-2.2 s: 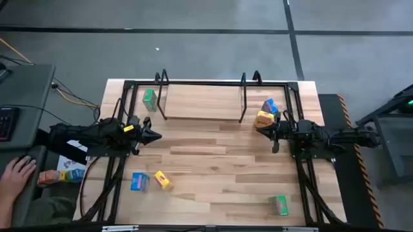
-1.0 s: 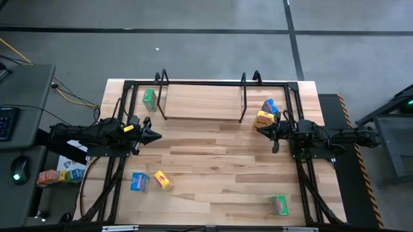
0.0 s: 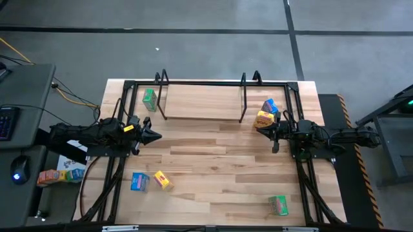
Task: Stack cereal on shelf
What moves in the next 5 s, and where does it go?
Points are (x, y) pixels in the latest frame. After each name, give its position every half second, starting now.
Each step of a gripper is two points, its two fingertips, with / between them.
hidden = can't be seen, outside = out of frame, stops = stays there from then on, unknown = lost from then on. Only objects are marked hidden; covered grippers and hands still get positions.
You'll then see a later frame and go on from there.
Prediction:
robot's right gripper: (256, 130)/(256, 129) (256, 130)/(256, 129) (256, 130)/(256, 129) (256, 130)/(256, 129) (256, 130)/(256, 129) (256, 130)/(256, 129) (256, 130)/(256, 129) (256, 130)/(256, 129) (272, 114)/(272, 113) (263, 106)/(266, 102) (261, 116)/(267, 110)

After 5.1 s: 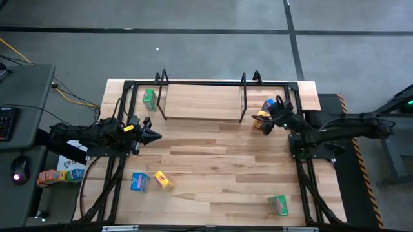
yellow cereal box: (263, 121) (263, 121) (263, 121) (263, 121) (263, 121) (263, 121) (263, 121) (263, 121) (259, 126) (238, 117) (224, 90)
robot's right gripper: (260, 115)/(266, 109) (260, 114)/(266, 107) (258, 111)/(263, 103) (262, 118)/(267, 111) (262, 118)/(267, 110) (261, 120)/(266, 112) (262, 124)/(266, 116) (264, 124)/(266, 120) (263, 130)/(264, 127) (238, 112)/(239, 109) (228, 92)/(229, 89)

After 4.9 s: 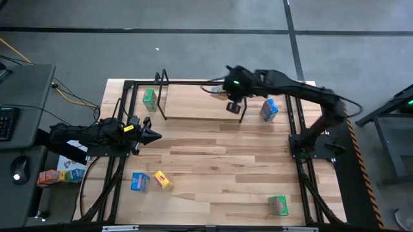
yellow cereal box: (223, 92) (231, 85) stops
robot's left gripper: (162, 137)/(162, 137) (162, 137)/(162, 137) (162, 137)/(162, 137) (162, 137)/(162, 137) (162, 137)/(162, 137) (162, 137)/(162, 137) (162, 137)/(162, 137) (162, 137)/(162, 137) (162, 137)/(162, 137) (162, 137)/(162, 137) (154, 123)/(154, 124)
robot's right gripper: (228, 93)/(229, 90) (233, 87)/(233, 84) (234, 86)/(235, 83) (234, 89)/(235, 84) (233, 88)/(234, 83) (233, 90)/(235, 82) (235, 86)/(237, 77) (229, 90)/(231, 82) (247, 108)/(248, 99) (249, 116)/(249, 105) (251, 116)/(251, 105)

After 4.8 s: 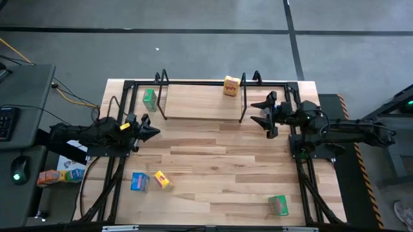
robot's left gripper: (160, 131)/(160, 131) (161, 127)/(159, 132) (170, 166)/(164, 175) (167, 181)/(162, 191) (168, 180)/(163, 190) (167, 183)/(159, 194) (168, 177)/(160, 188) (168, 177)/(160, 187) stops
robot's right gripper: (251, 116)/(251, 105) (249, 117)/(249, 106) (245, 116)/(245, 106) (244, 117)/(245, 107) (243, 117)/(244, 107) stops

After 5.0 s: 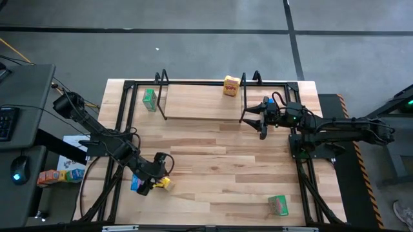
yellow cereal box: (165, 181) (165, 182) (168, 179) (171, 176) (177, 167) (200, 133) (219, 105) (224, 101) (228, 97) stops
robot's left gripper: (168, 176)/(163, 188) (170, 177)/(164, 188) (168, 176)/(162, 187) (167, 178)/(163, 184) (182, 163)/(180, 169) (204, 119)/(205, 125) (219, 98)/(221, 104) (227, 92)/(228, 97) (232, 93)/(232, 98) stops

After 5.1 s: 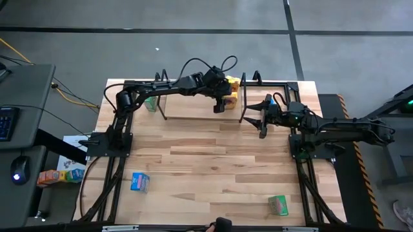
robot's left gripper: (231, 92)/(231, 101) (227, 82)/(228, 92) (220, 102)/(221, 102) (221, 102)/(221, 102) (223, 98)/(223, 98) (214, 97)/(214, 97) (196, 102)/(196, 102) stops
robot's right gripper: (243, 117)/(245, 107) (243, 117)/(245, 107) (243, 117)/(245, 107) (243, 117)/(245, 107) (243, 117)/(245, 107) (244, 108)/(248, 100) (237, 94)/(238, 94) (232, 103)/(232, 103) (234, 99)/(234, 99) (236, 98)/(236, 98) (226, 78)/(226, 78)

